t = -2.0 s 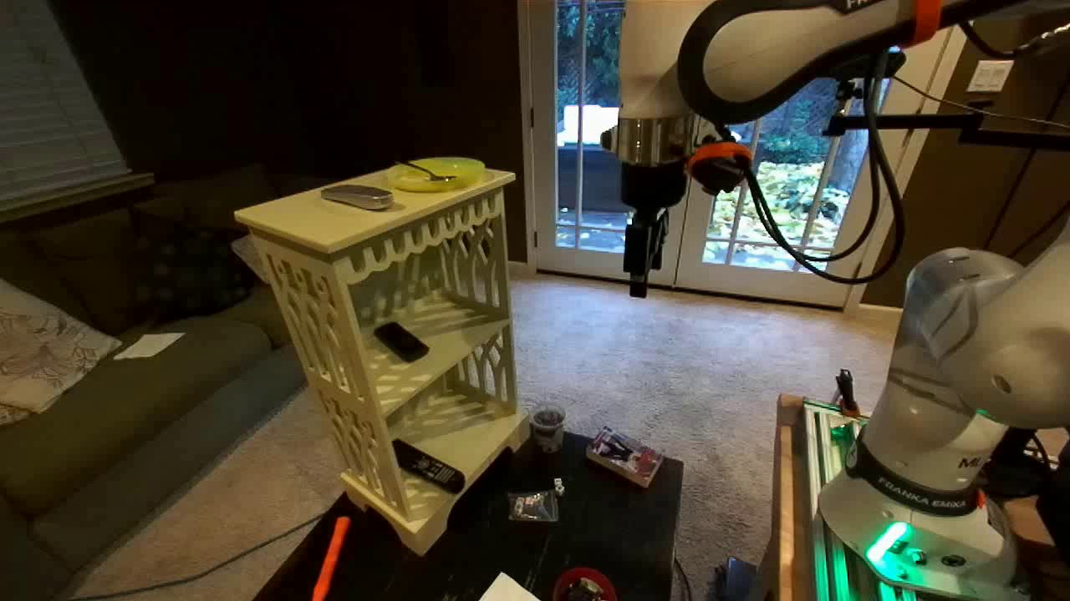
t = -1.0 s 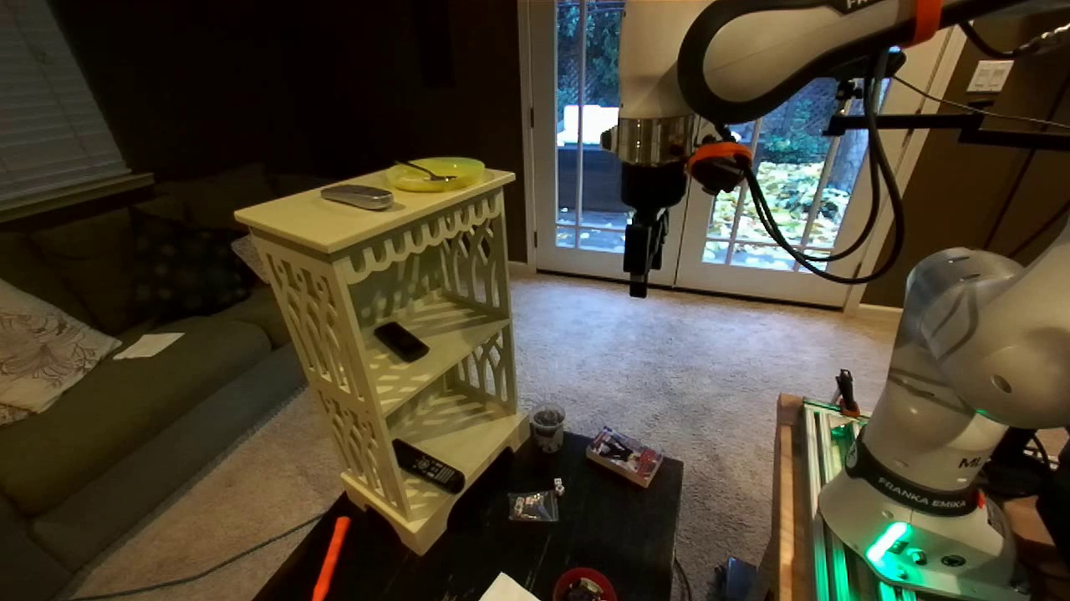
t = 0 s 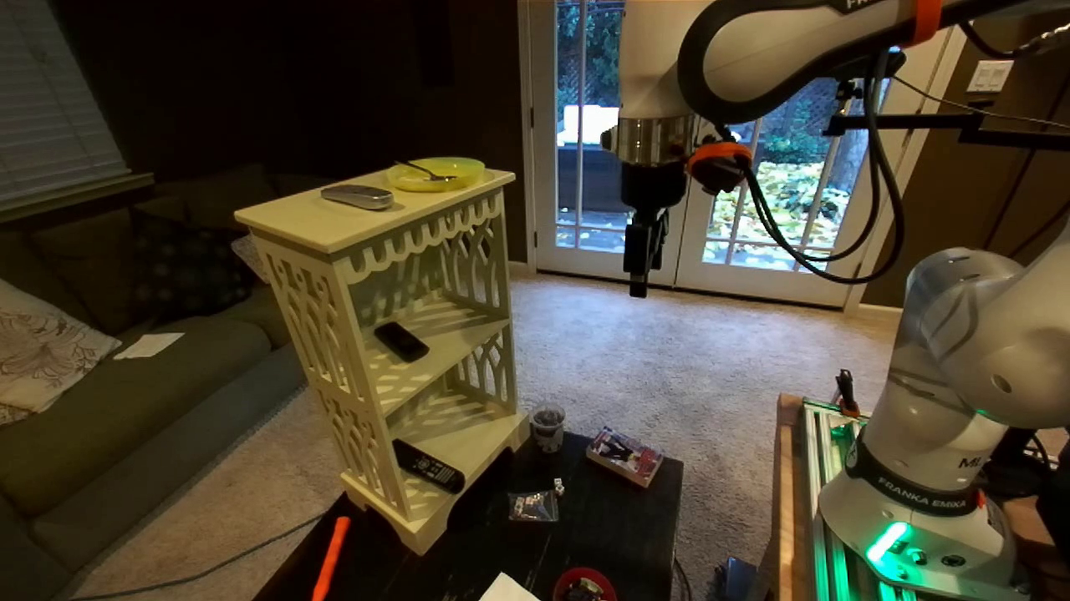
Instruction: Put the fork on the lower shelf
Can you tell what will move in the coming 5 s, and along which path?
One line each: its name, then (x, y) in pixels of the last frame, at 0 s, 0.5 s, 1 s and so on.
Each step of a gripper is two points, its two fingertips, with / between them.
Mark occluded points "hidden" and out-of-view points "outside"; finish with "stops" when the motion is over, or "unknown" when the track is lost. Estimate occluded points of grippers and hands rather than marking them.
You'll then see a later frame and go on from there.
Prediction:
gripper: (652, 266)/(637, 293) (652, 266)/(637, 293) (652, 266)/(637, 293) (618, 236)/(598, 262) (577, 140)/(544, 161) (552, 108)/(515, 124) (547, 111)/(509, 126) (509, 110)/(469, 124) (454, 107)/(414, 122) (448, 128)/(408, 142) (448, 152)/(412, 163)

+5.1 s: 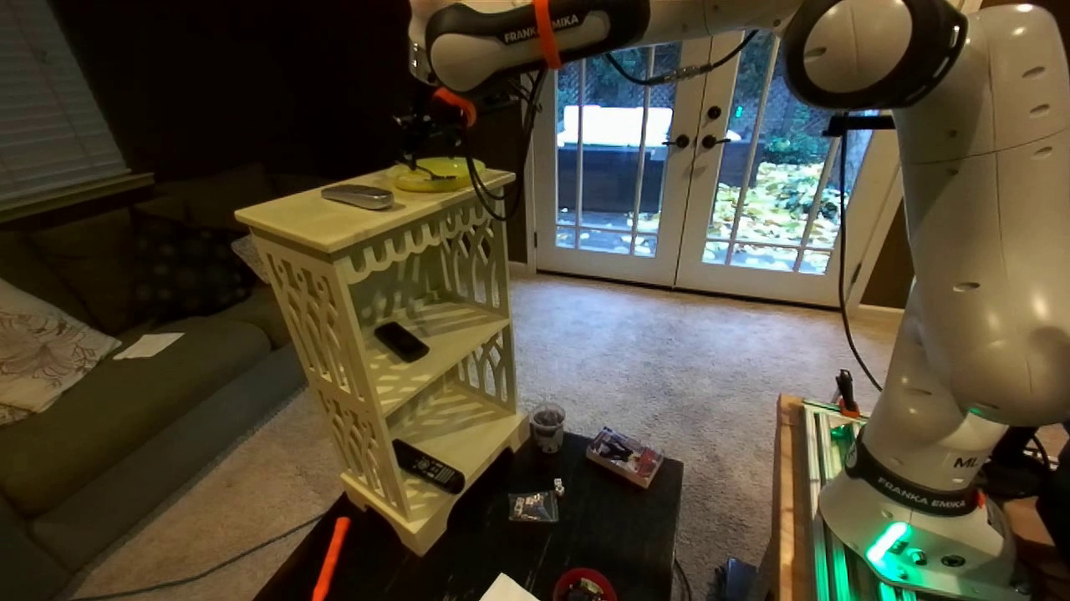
metal fork: (430, 174) (430, 174) (430, 174) (430, 174) (429, 160) (430, 114) (482, 145) (562, 202) (580, 259) (537, 276) (518, 275)
gripper: (450, 153)/(414, 164) (450, 158)/(421, 166) (446, 162)/(422, 169) (436, 168)/(425, 171) (428, 161)/(423, 162) (427, 107)/(422, 107) (466, 118)/(463, 118) (576, 211)/(575, 212) (594, 254)/(592, 256) (532, 280)/(529, 281) (515, 269)/(512, 270)

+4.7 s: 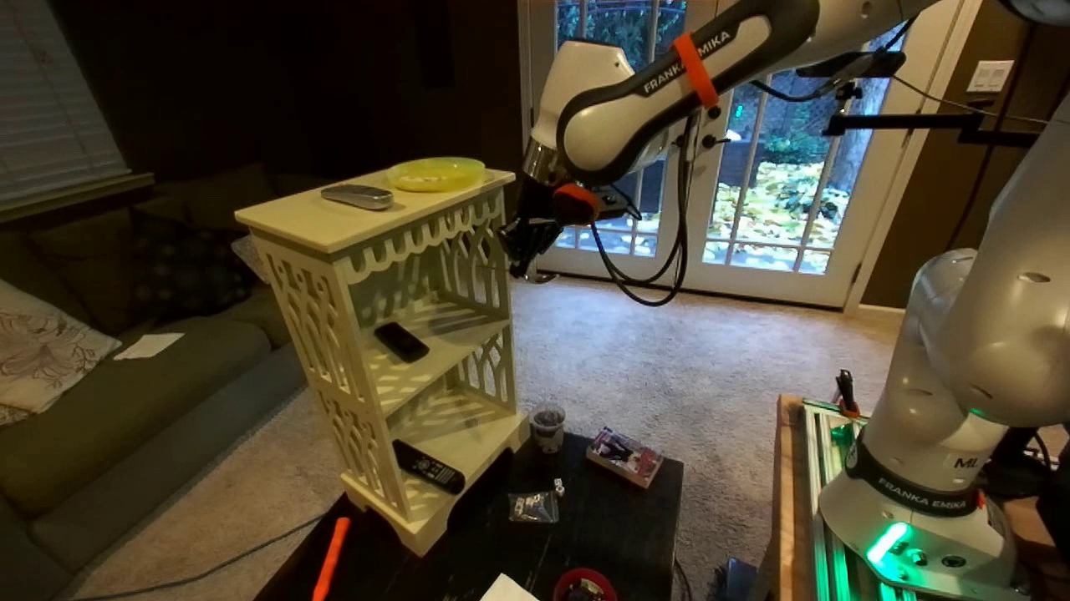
metal fork: (520, 275) (516, 276) (507, 305) (497, 334) (478, 346) (464, 339) (450, 338) (442, 341) stops
gripper: (520, 272)/(516, 273) (517, 271)/(513, 272) (506, 302)/(502, 303) (498, 328)/(495, 329) (477, 342)/(473, 342) (466, 324)/(462, 324) (446, 332)/(442, 332) (442, 332)/(438, 331) (440, 333)/(436, 333) (442, 335)/(429, 334) (456, 325)/(424, 320)

